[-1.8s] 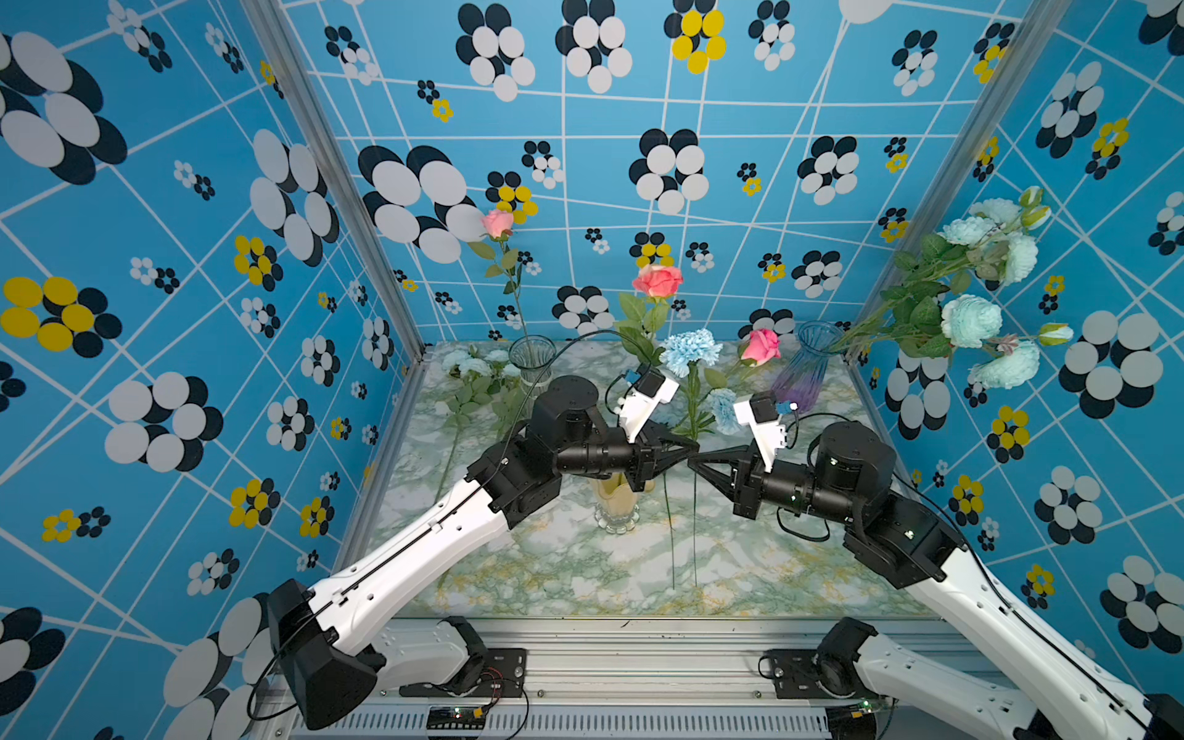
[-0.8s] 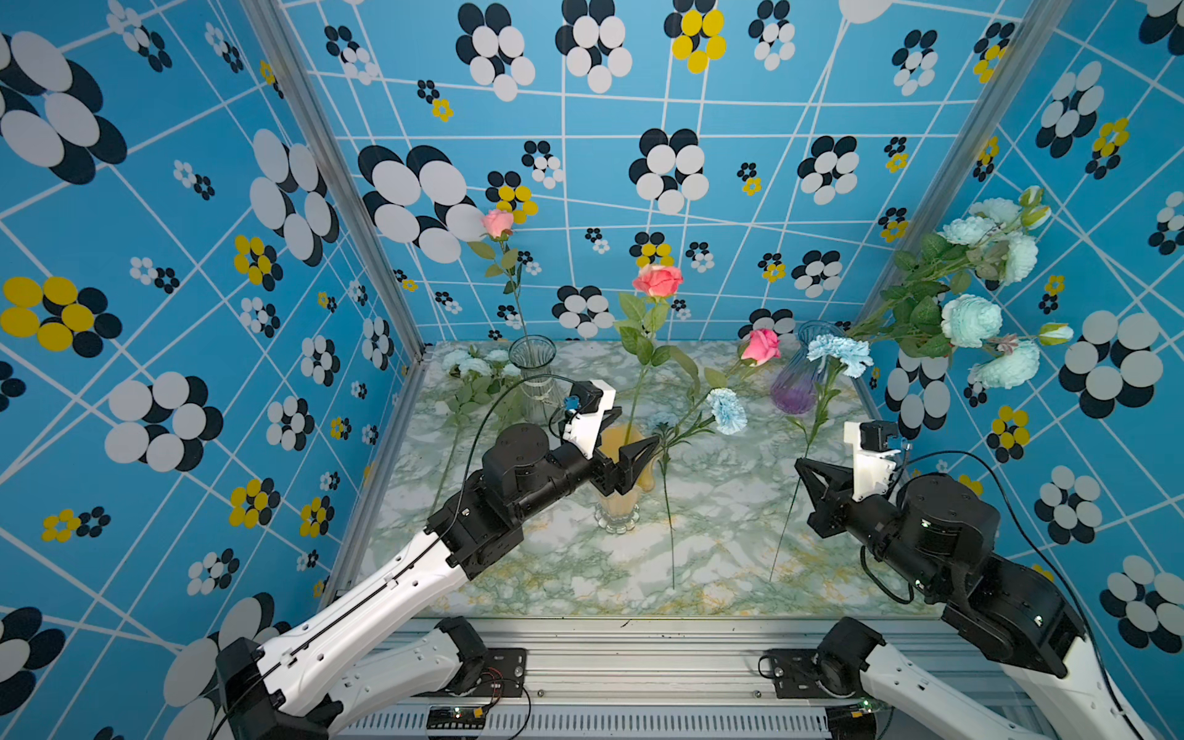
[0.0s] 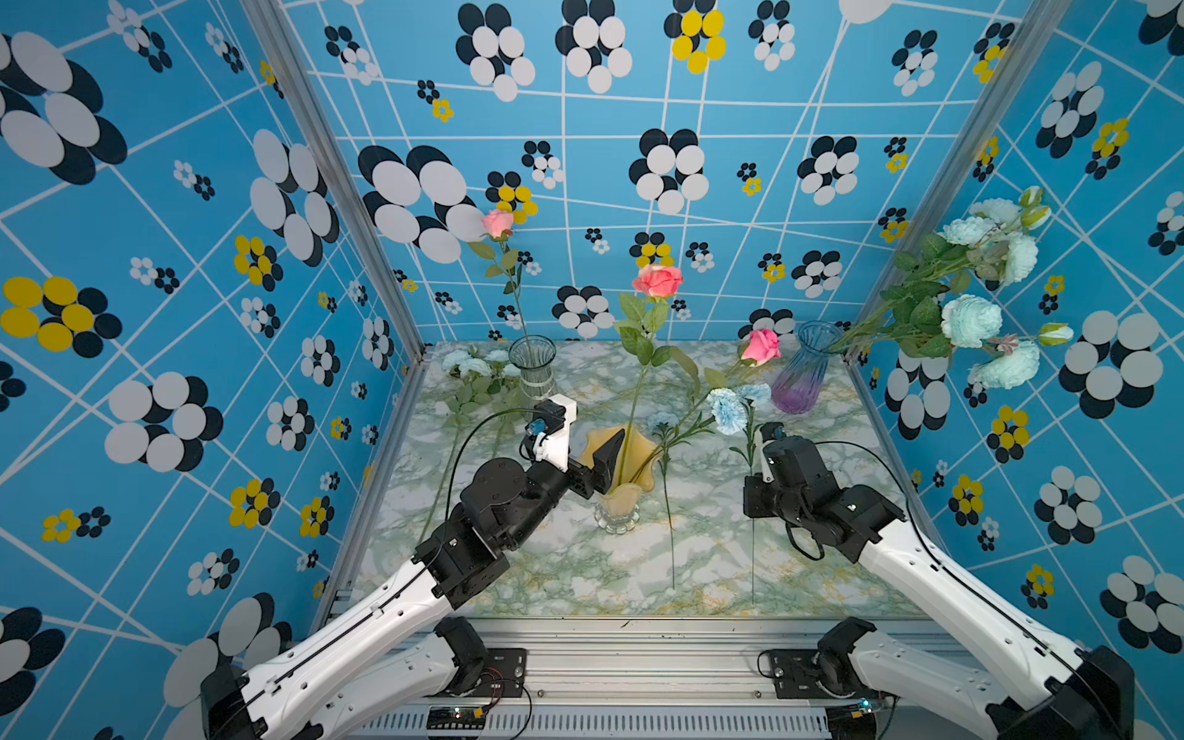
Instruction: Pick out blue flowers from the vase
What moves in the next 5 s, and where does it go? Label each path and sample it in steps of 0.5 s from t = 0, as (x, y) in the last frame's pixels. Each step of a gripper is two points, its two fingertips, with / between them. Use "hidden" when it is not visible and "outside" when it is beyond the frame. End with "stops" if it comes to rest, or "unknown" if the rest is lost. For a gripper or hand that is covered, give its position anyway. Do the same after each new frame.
blue carnation: (753, 462) (712, 468) (699, 471) stops
robot's left gripper: (579, 409)/(624, 432) (581, 407)/(626, 430) (583, 407)/(627, 430) (583, 407)/(627, 429) (586, 408)/(629, 430) (592, 414)/(634, 438) (646, 432)/(667, 453) (653, 436)/(667, 449) (657, 441)/(666, 450) stops
robot's right gripper: (749, 485)/(750, 485) (702, 494)/(703, 494) (696, 487)/(696, 487) (694, 487)/(695, 487) (686, 486)/(690, 487) (692, 478)/(715, 480) (725, 466)/(746, 468) (742, 470)/(761, 471) stops

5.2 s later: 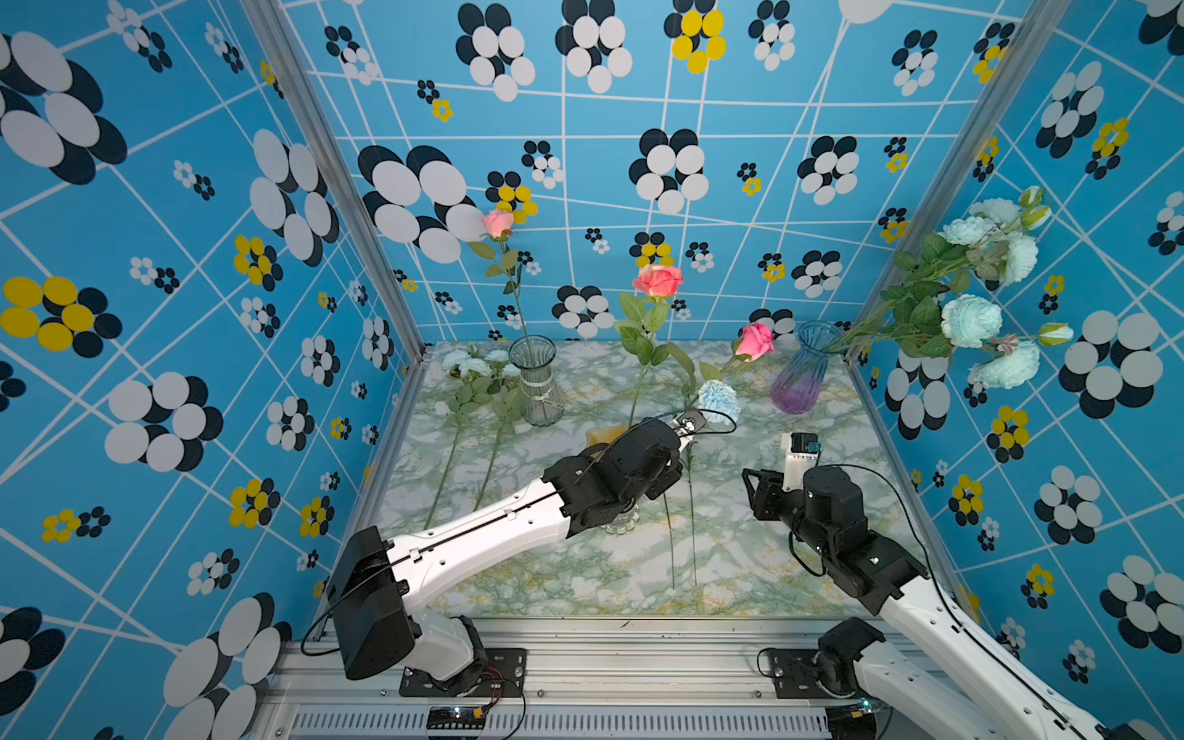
pale blue carnation: (681, 435) (685, 436) (686, 438) (686, 438) (686, 438) (686, 438) (686, 437) (683, 435) (681, 422) (687, 387) (681, 359)
robot's left gripper: (663, 441)/(665, 444) (654, 433)/(655, 434) (649, 440)/(664, 457) (659, 448)/(670, 461) (659, 449)/(669, 462) (663, 445)/(673, 458) (665, 443)/(672, 451) (667, 444)/(669, 446) (663, 437)/(664, 439) (673, 404)/(675, 406) (665, 367)/(667, 369)

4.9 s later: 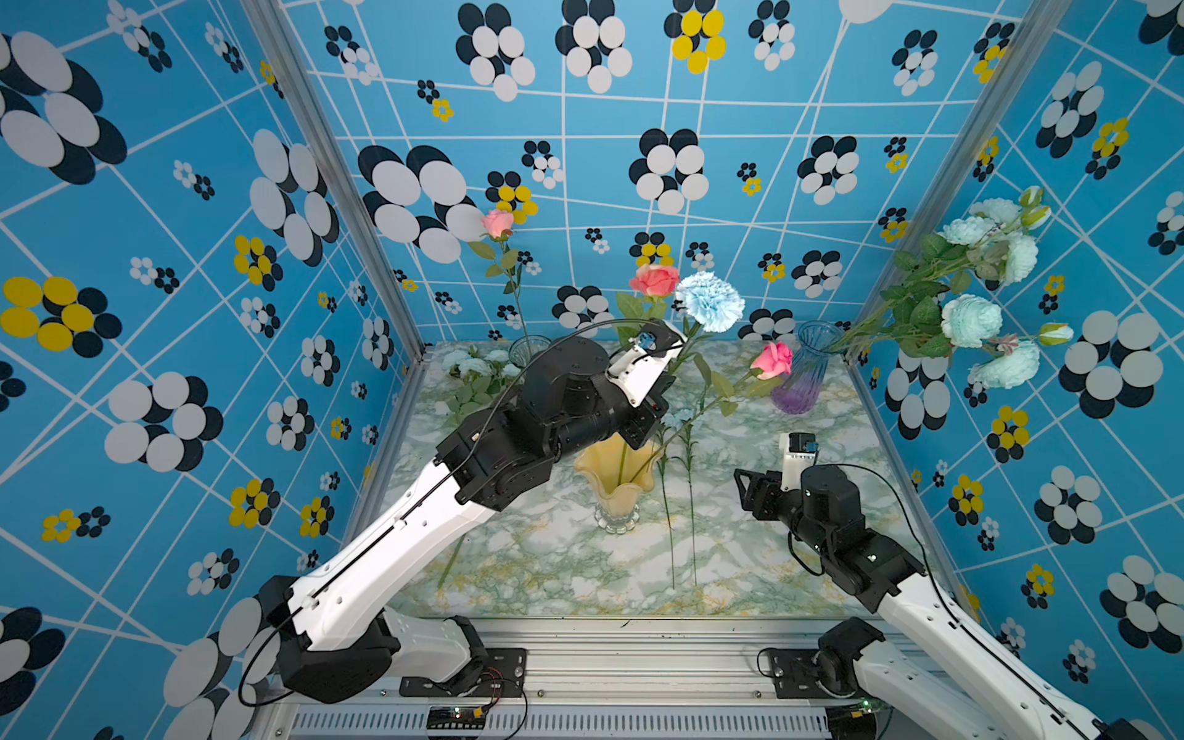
pale blue carnation: (681, 359) (684, 359) (706, 379) (704, 388) (704, 392) (705, 390) (701, 388) (705, 387) (771, 412) (813, 438) (760, 462)
robot's left gripper: (670, 377)/(673, 380) (672, 372)/(674, 375) (702, 401)/(704, 403) (703, 408)/(704, 410) (702, 414)/(703, 416) (702, 411)/(702, 413) (700, 408)/(701, 410) (692, 401)/(698, 415) (644, 408)/(665, 432) (551, 402)/(592, 413) (531, 406)/(570, 406)
robot's right gripper: (736, 472)/(767, 474) (738, 472)/(773, 474) (745, 466)/(777, 465) (729, 444)/(742, 429) (695, 438)/(702, 427) (692, 432)/(698, 421) (685, 428)/(689, 420) (691, 423)/(692, 423) (793, 436)/(794, 436) (808, 465)/(809, 464) (757, 482)/(758, 482)

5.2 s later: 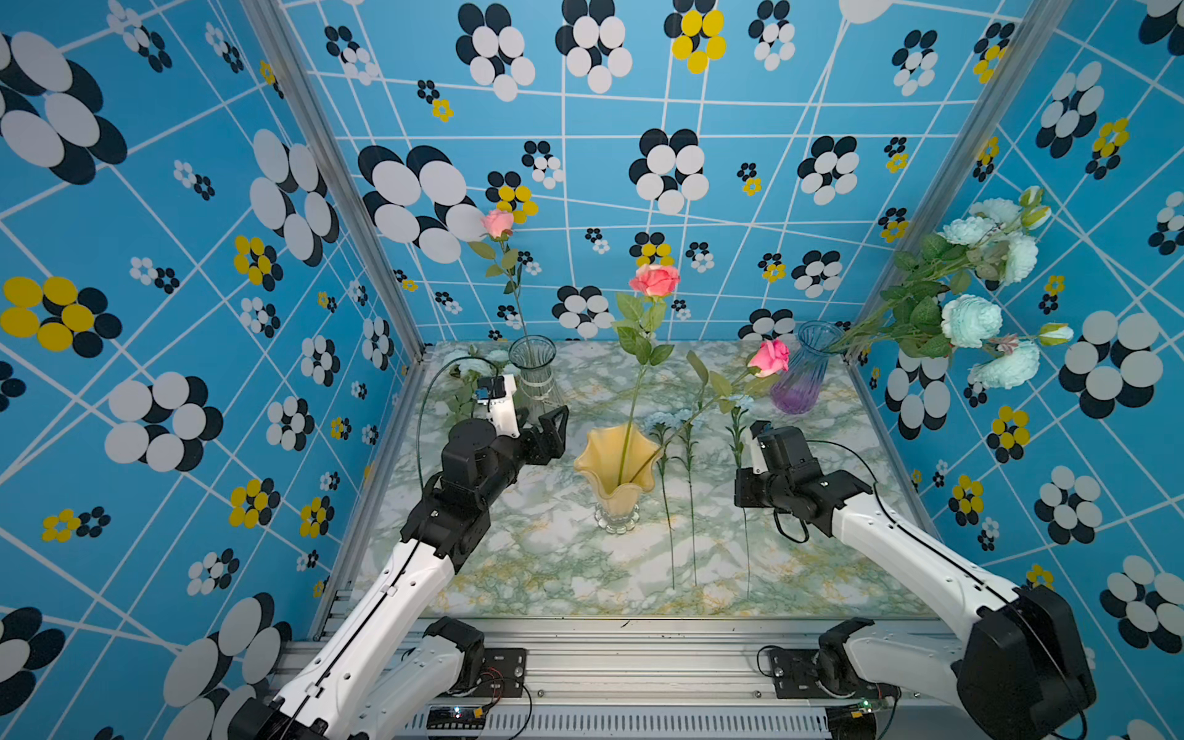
yellow ruffled vase: (618, 477) (618, 477) (618, 477) (618, 477) (618, 477) (618, 476) (621, 446) (623, 412) (622, 383) stops
coral rose: (642, 353) (642, 353) (642, 353) (642, 353) (642, 353) (643, 353) (643, 330) (639, 302) (635, 277) stops
bright pink rose: (710, 401) (710, 401) (710, 401) (710, 401) (710, 401) (710, 401) (707, 371) (701, 336) (694, 305) stops
robot's left gripper: (528, 410)/(566, 409) (533, 411)/(569, 411) (539, 412)/(578, 414) (551, 418)/(593, 425) (574, 441)/(607, 449) (589, 450)/(595, 451) (594, 425)/(599, 426) (597, 387)/(602, 388) (598, 359)/(603, 360) (596, 350)/(601, 350) (592, 333)/(620, 334)
robot's right gripper: (738, 484)/(739, 484) (719, 491)/(720, 491) (714, 489)/(731, 489) (723, 470)/(750, 470) (732, 484)/(759, 484) stops

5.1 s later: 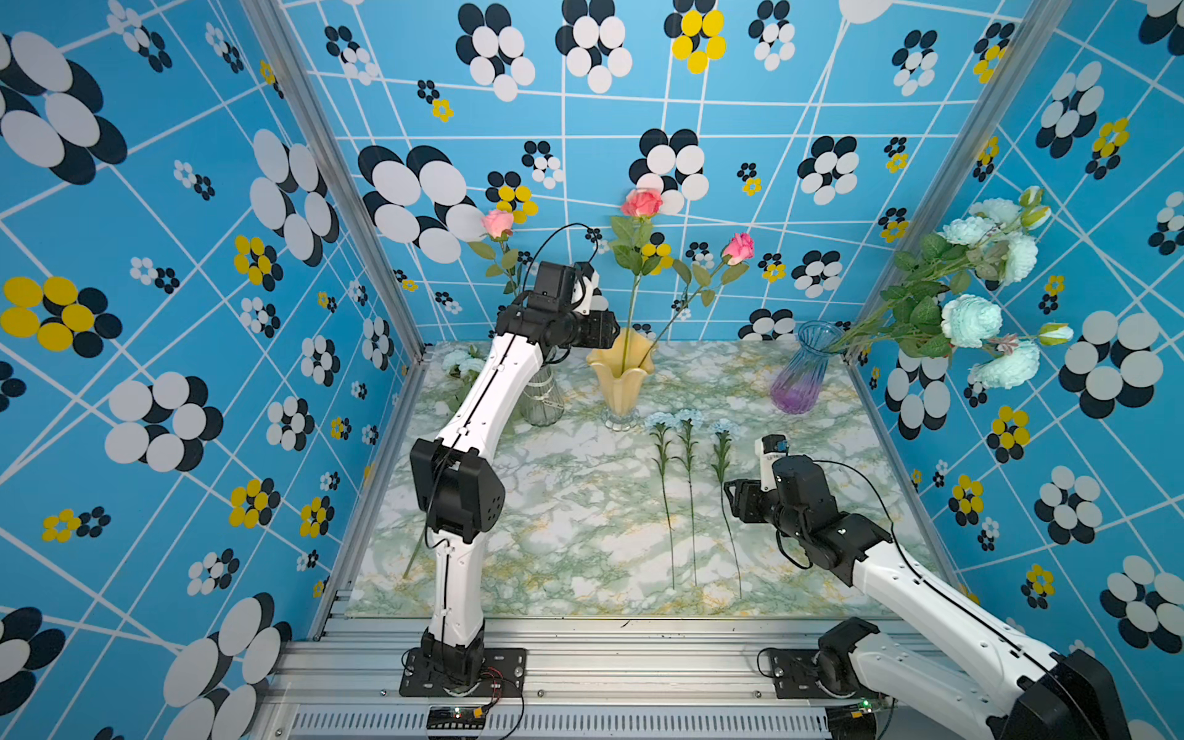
pale blue peony bunch: (945, 300) (945, 300) (945, 300) (945, 300) (945, 300) (944, 300) (945, 301) (958, 322) (958, 352) (955, 375) (987, 398)
red rose: hidden hidden hidden hidden hidden hidden (901, 358) (905, 362) (903, 373) (896, 386) (910, 393)
robot's left gripper: (590, 327)/(620, 329) (623, 357)/(663, 371) (582, 425)/(618, 433) stops
robot's right gripper: (725, 486)/(751, 486) (745, 477)/(777, 479) (781, 398)/(819, 401) (834, 375)/(865, 384) (815, 333)/(841, 337) (794, 325)/(819, 326) (797, 347)/(822, 345) (793, 359)/(811, 357) (799, 361)/(804, 360) (790, 369)/(795, 368) (799, 362)/(804, 360)

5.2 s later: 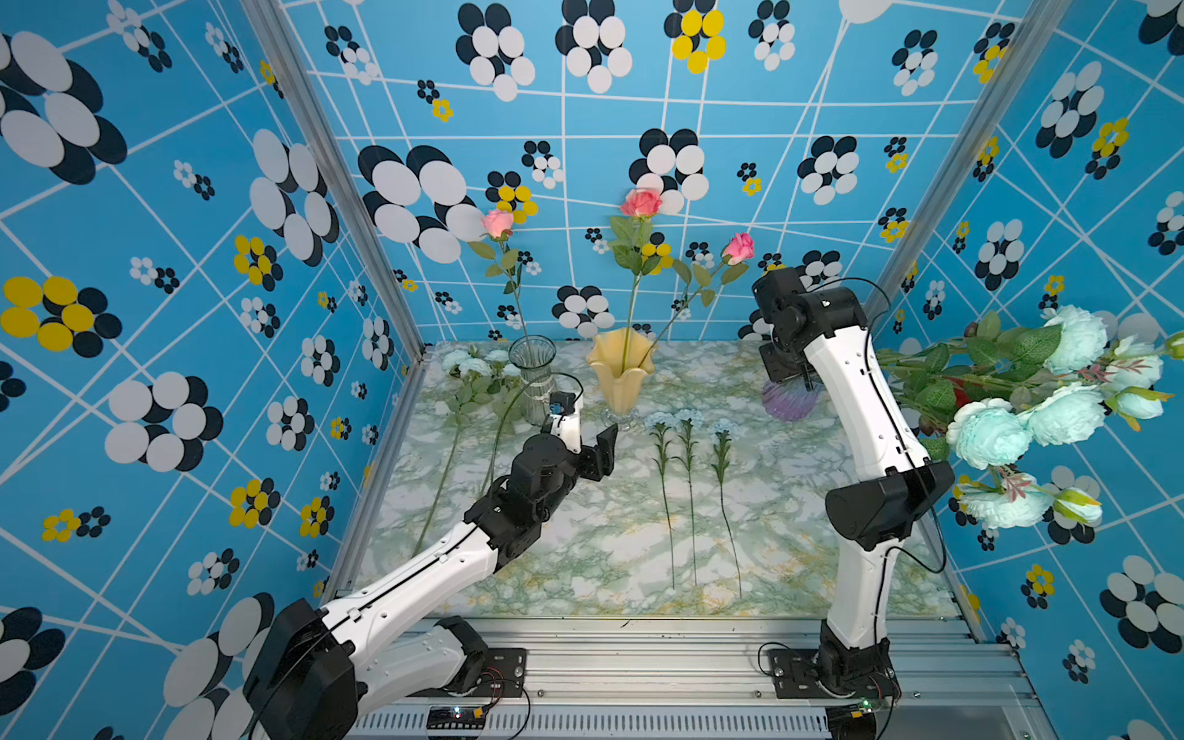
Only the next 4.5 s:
purple-blue glass vase: (797, 385) (729, 418) (646, 466) (629, 489) (623, 503) stops
pale blue peony bunch: (999, 407) (944, 413) (849, 407) (806, 407) (775, 405) (758, 392) stops
red rose: (916, 396) (851, 401) (758, 411) (723, 425) (703, 431) (692, 427) (690, 425) (684, 420) (679, 414) (677, 413)
robot's left gripper: (580, 420)/(616, 427) (556, 421)/(591, 423) (519, 425)/(552, 420) (519, 430)/(552, 425) (519, 430)/(551, 425) (520, 430)/(552, 425) (520, 431)/(552, 426) (538, 429)/(570, 432) (603, 430)/(635, 452) (630, 436)/(661, 465)
robot's right gripper: (796, 368)/(801, 366) (728, 403)/(732, 401) (648, 449)/(652, 445) (623, 477)/(626, 473) (617, 490)/(620, 486) (612, 498)/(624, 479) (601, 476)/(621, 452) (587, 456)/(609, 433) (601, 443)/(617, 416) (678, 490)/(682, 460)

